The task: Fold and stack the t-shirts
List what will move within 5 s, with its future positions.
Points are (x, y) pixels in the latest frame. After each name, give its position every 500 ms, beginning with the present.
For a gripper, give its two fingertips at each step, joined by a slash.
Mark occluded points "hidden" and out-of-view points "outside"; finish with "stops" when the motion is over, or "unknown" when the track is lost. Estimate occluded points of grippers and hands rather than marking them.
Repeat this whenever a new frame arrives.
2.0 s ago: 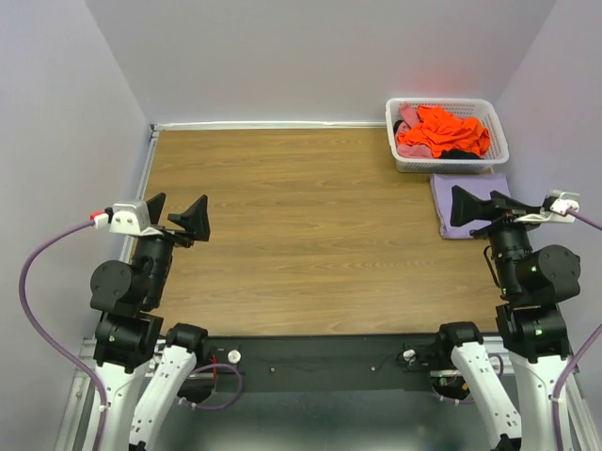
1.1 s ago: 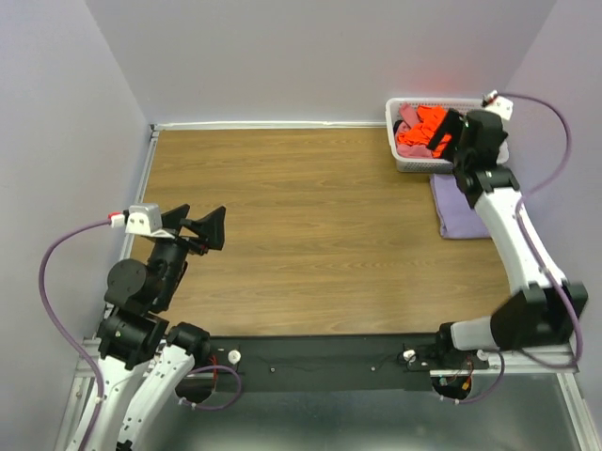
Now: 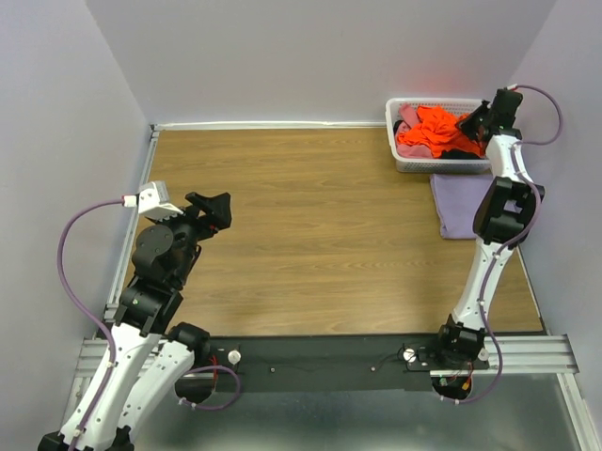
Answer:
orange t-shirt: (445, 132) (454, 123) (477, 101) (333, 207) (280, 238) (281, 234) (282, 236) (284, 239) (304, 255) (310, 262) (310, 263)
robot's left gripper: (200, 203)/(227, 193) (204, 196)/(234, 189) (211, 185)/(242, 184) (206, 193)/(238, 195) (219, 209)/(249, 211) (232, 239)/(256, 228) (208, 243)/(230, 226) (206, 242)/(229, 227) (215, 245)/(238, 232) (239, 254)/(263, 245) (247, 263)/(271, 256)
robot's right gripper: (455, 126)/(455, 126) (476, 79)/(476, 79) (482, 48)/(482, 48) (275, 204)/(280, 204) (293, 211)/(311, 212) (300, 230)/(318, 224) (291, 245)/(306, 238) (311, 242)/(311, 242) (356, 290)/(356, 290) (346, 257)/(361, 251) (340, 231)/(358, 222)

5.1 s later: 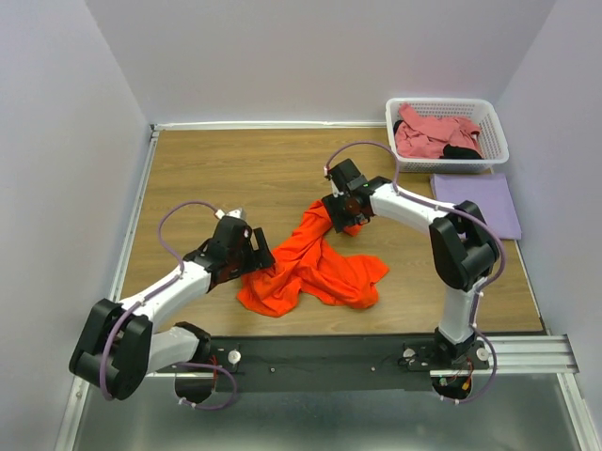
orange t-shirt: (310, 263) (309, 261) (305, 242) (303, 200) (314, 193) (323, 193) (323, 193) (322, 201) (320, 243) stops
robot's left gripper: (249, 266)/(273, 260) (257, 262)/(270, 260) (254, 229)/(254, 229) (227, 152)/(227, 152) (219, 116)/(230, 116) (213, 183)/(237, 180) (232, 169)/(254, 166) (257, 203)/(275, 202) (243, 250)/(257, 247) (243, 212)/(257, 209) (243, 219)/(254, 218)
robot's right gripper: (338, 229)/(356, 221) (341, 225)/(357, 218) (376, 214)/(376, 214) (396, 172)/(396, 172) (396, 153)/(402, 153) (367, 199)/(380, 197) (352, 212)/(363, 211) (348, 220)/(360, 220) (370, 279)/(384, 280) (371, 231)/(384, 231) (379, 222)/(390, 224)

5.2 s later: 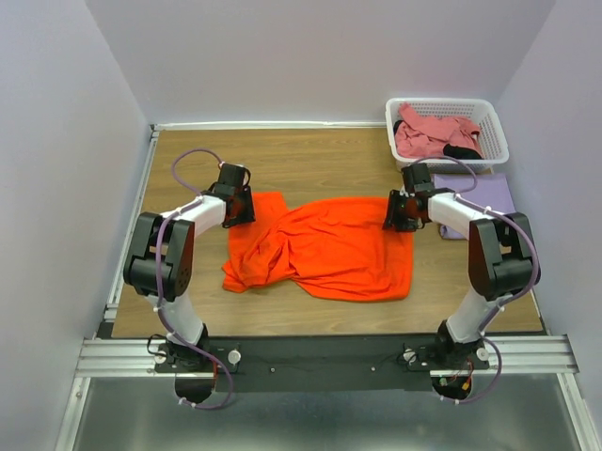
orange t-shirt: (319, 247) (319, 250) (319, 251) (319, 251) (319, 250) (319, 250) (319, 250) (319, 250) (319, 249) (310, 210) (295, 146)
robot's left gripper: (240, 221)/(251, 219) (227, 221)/(245, 218) (215, 203)/(235, 199) (220, 210)/(234, 208) (229, 206)/(229, 206) (230, 206)/(230, 206) (230, 206)/(230, 206) (230, 206)/(230, 206) (230, 206)/(230, 206) (225, 196)/(225, 196) (179, 69)/(179, 69)
robot's right gripper: (384, 227)/(396, 230) (392, 233)/(404, 237) (389, 211)/(402, 214) (388, 214)/(401, 217) (395, 210)/(408, 213) (398, 206)/(412, 209) (399, 210)/(412, 211) (396, 205)/(408, 206) (400, 206)/(404, 206) (400, 191)/(400, 191) (428, 100)/(428, 100)

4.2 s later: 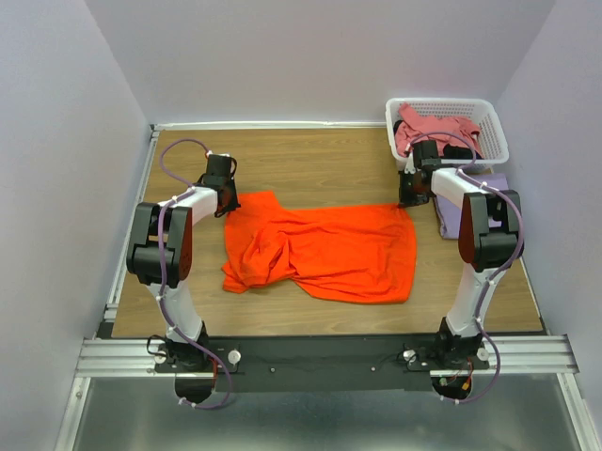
orange t-shirt: (319, 249) (304, 185) (289, 120) (275, 164) (303, 254) (305, 244) (305, 240) (305, 244) (306, 251) (307, 255) (308, 257)
robot's left gripper: (230, 207)/(230, 207) (215, 157)/(215, 157) (144, 62)/(144, 62) (61, 55)/(61, 55) (216, 150)/(216, 150) (229, 144)/(229, 144) (229, 151)/(229, 151) (223, 161)/(223, 161) (222, 184)/(222, 184) (227, 214)/(227, 214) (230, 226)/(230, 226)
robot's right gripper: (400, 206)/(400, 206) (407, 153)/(407, 153) (450, 95)/(450, 95) (493, 90)/(493, 90) (402, 164)/(402, 164) (394, 177)/(394, 177) (396, 168)/(396, 168) (402, 169)/(402, 169) (407, 185)/(407, 185) (407, 192)/(407, 192) (405, 197)/(405, 197)

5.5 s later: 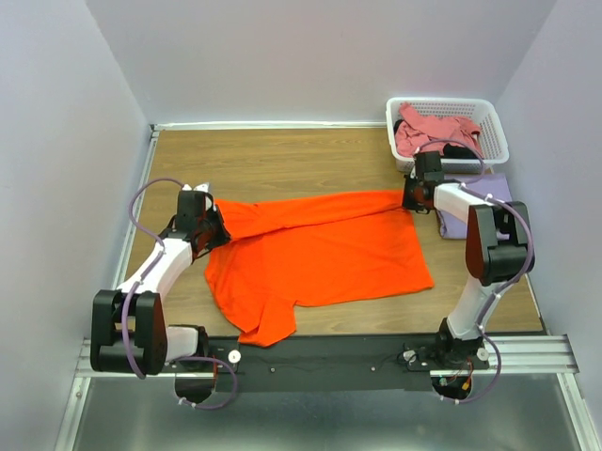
robot's left gripper: (230, 236)/(230, 236) (220, 232)/(234, 228) (208, 217)/(227, 208) (218, 209)/(219, 209) (207, 203)/(207, 203) (197, 193)/(217, 184) (234, 198)/(261, 196) (253, 204)/(277, 203) (260, 208)/(282, 208) (264, 213)/(282, 212) (264, 218)/(278, 218)
robot's right gripper: (405, 206)/(406, 206) (401, 195)/(412, 197) (392, 186)/(403, 188) (391, 193)/(399, 196) (396, 190)/(404, 193) (397, 183)/(406, 186) (371, 205)/(387, 207) (374, 214)/(390, 216) stops

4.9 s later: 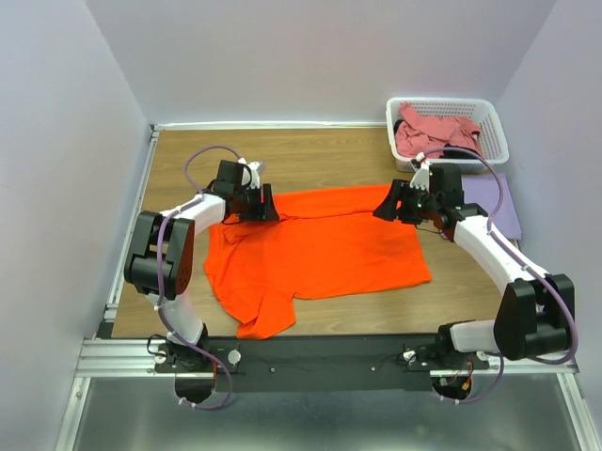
robot's left gripper: (264, 218)/(279, 218) (265, 211)/(274, 211) (268, 216)/(269, 216) (281, 232)/(283, 232) (277, 241)/(293, 239) (216, 211)/(231, 203) (210, 206)/(222, 200) (213, 200)/(214, 199) (212, 195)/(212, 195) (202, 186)/(212, 180) (244, 198)/(253, 196)
robot's right gripper: (375, 213)/(391, 215) (375, 213)/(391, 215) (374, 213)/(390, 215) (372, 217)/(387, 219) (371, 216)/(387, 218) (394, 189)/(408, 195) (388, 190)/(398, 195) (389, 189)/(398, 194) (397, 183)/(405, 189) (401, 174)/(411, 179) (365, 192)/(373, 194)

